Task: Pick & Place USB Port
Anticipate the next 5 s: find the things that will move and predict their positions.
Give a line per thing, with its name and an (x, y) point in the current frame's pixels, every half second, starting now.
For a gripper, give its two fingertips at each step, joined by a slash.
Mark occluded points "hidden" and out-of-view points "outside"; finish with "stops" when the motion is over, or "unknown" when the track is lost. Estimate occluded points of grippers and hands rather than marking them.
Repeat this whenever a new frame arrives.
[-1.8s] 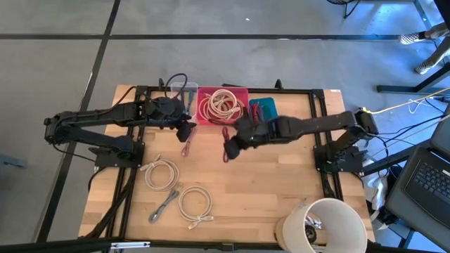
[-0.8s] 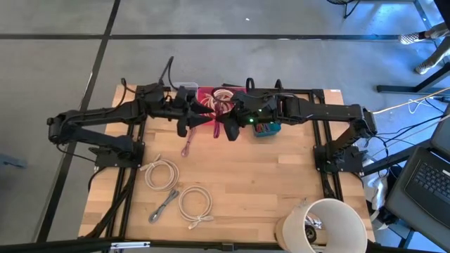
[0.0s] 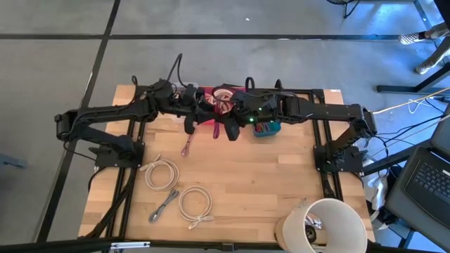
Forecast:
dark red bundled cable: (217, 120) (217, 119) (207, 110) (191, 102) (178, 96) (178, 104) (179, 106) (174, 107) stops
robot's left gripper: (221, 111)/(220, 115) (220, 113)/(220, 113) (210, 101)/(210, 101) (185, 82)/(185, 82) (180, 91)/(180, 91) (179, 101)/(179, 101) (180, 106)/(180, 106) (178, 94)/(185, 94) (174, 107)/(182, 110) (163, 135)/(168, 142) (155, 148)/(154, 157)
robot's right gripper: (216, 120)/(216, 119) (215, 121)/(216, 118) (237, 122)/(246, 112) (259, 119)/(269, 111) (262, 119)/(271, 110) (264, 120)/(272, 109) (264, 120)/(272, 109) (264, 120)/(272, 108) (265, 117)/(273, 106) (265, 113)/(273, 102) (264, 113)/(272, 102)

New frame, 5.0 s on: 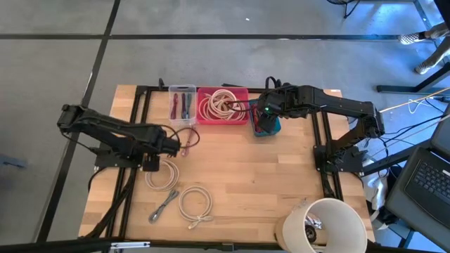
white coiled cable: (161, 174) (161, 174) (164, 175) (178, 154) (200, 118) (213, 98) (215, 101) (216, 104) stops
robot's left gripper: (155, 148)/(154, 157) (163, 162)/(161, 171) (167, 163)/(166, 171) (171, 161)/(171, 161) (194, 124)/(194, 125) (206, 83)/(207, 83) (211, 91)/(212, 92) (212, 100)/(212, 100) (213, 98)/(215, 101) (211, 92)/(216, 98) (206, 103)/(212, 110)

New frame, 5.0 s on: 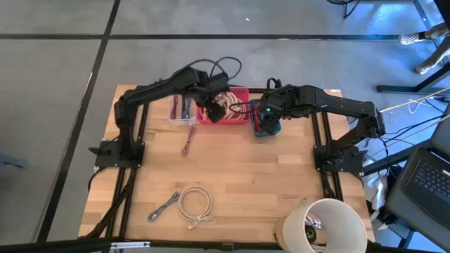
pink bundled cable: (188, 141) (188, 141) (188, 141) (188, 141) (188, 140) (189, 138) (196, 131) (212, 106) (223, 101) (235, 102) (250, 97)
robot's left gripper: (206, 103)/(212, 110) (202, 119)/(210, 126) (189, 139)/(197, 144) (183, 141)/(191, 144) (186, 140)/(191, 142) (189, 141)/(189, 141) (198, 133)/(198, 133) (217, 101)/(217, 101) (221, 100)/(221, 100) (229, 109)/(229, 109) (230, 108)/(230, 108)
robot's right gripper: (268, 116)/(276, 104) (269, 115)/(276, 104) (267, 115)/(274, 104) (267, 116)/(274, 104) (265, 115)/(273, 104) (265, 115)/(273, 104) (265, 115)/(272, 104) (247, 117)/(253, 106) (229, 113)/(233, 100) (227, 108)/(230, 97) (229, 103)/(229, 102)

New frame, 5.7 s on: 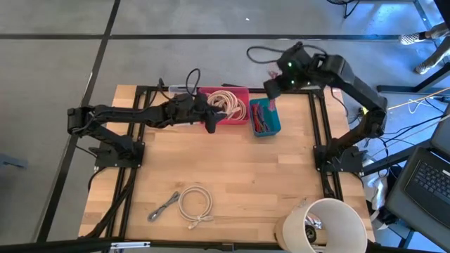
pink bundled cable: (272, 91) (270, 106) (267, 118) (268, 121) (266, 122) (264, 122) (262, 122) (252, 139) (256, 130) (258, 122) (258, 120)
teal plastic bin: (264, 117) (264, 117) (265, 118) (266, 120) (265, 121) (265, 121) (264, 121) (255, 138) (258, 130) (260, 122) (260, 119)
robot's left gripper: (223, 109)/(227, 115) (224, 113)/(227, 118) (224, 117)/(227, 122) (224, 119)/(226, 124) (224, 119)/(226, 124) (224, 119)/(226, 124) (224, 120)/(226, 124) (222, 122)/(225, 127) stops
robot's right gripper: (272, 85)/(273, 84) (268, 98)/(268, 98) (264, 110)/(264, 110) (265, 115)/(265, 115) (264, 118)/(264, 118) (260, 117)/(263, 117) (253, 119)/(262, 117) (245, 135)/(253, 130) (253, 121)/(261, 117) (251, 107)/(258, 104) (249, 100)/(256, 97)

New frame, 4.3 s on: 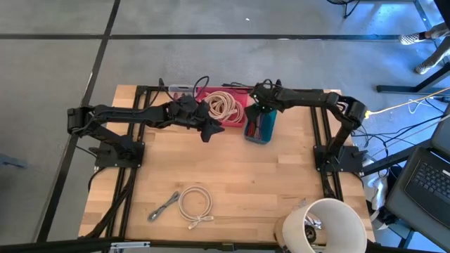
robot's left gripper: (222, 125)/(224, 129) (222, 125)/(224, 129) (222, 125)/(224, 130) (222, 127)/(224, 132) (222, 127)/(224, 131) (222, 127)/(224, 131) (222, 126)/(224, 131) (222, 126)/(224, 131) (222, 126)/(224, 132) (219, 129)/(221, 134) (193, 159)/(197, 165)
robot's right gripper: (254, 112)/(262, 109) (252, 102)/(260, 99) (247, 102)/(255, 98) (247, 105)/(255, 102) (249, 109)/(256, 106) (247, 112)/(255, 109) (243, 119)/(250, 115) (238, 118)/(245, 113) (231, 129)/(236, 122) (236, 140)/(240, 131) (239, 138)/(242, 129)

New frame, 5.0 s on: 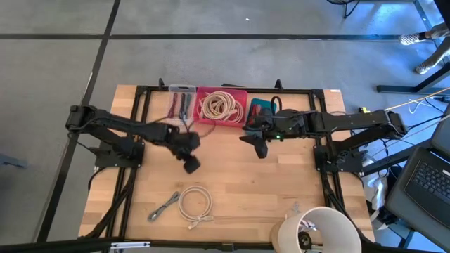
white coiled cable: (195, 206) (195, 206) (196, 207) (209, 172) (217, 134) (217, 115) (217, 106) stops
robot's left gripper: (193, 159)/(197, 165) (186, 181)/(186, 188) (187, 191)/(187, 197) (203, 171)/(203, 171) (210, 105)/(211, 105) (209, 94)/(209, 95) (207, 95)/(207, 96) (204, 89)/(209, 95) (198, 103)/(205, 109) (188, 134)/(194, 142) (175, 169)/(182, 177)
robot's right gripper: (239, 138)/(242, 129) (240, 137)/(242, 128) (240, 137)/(243, 128) (240, 136)/(243, 126) (240, 136)/(242, 126) (240, 135)/(243, 127) (240, 135)/(243, 127) (240, 135)/(243, 127) (242, 137)/(245, 129) (245, 128)/(248, 119) (245, 126)/(249, 117)

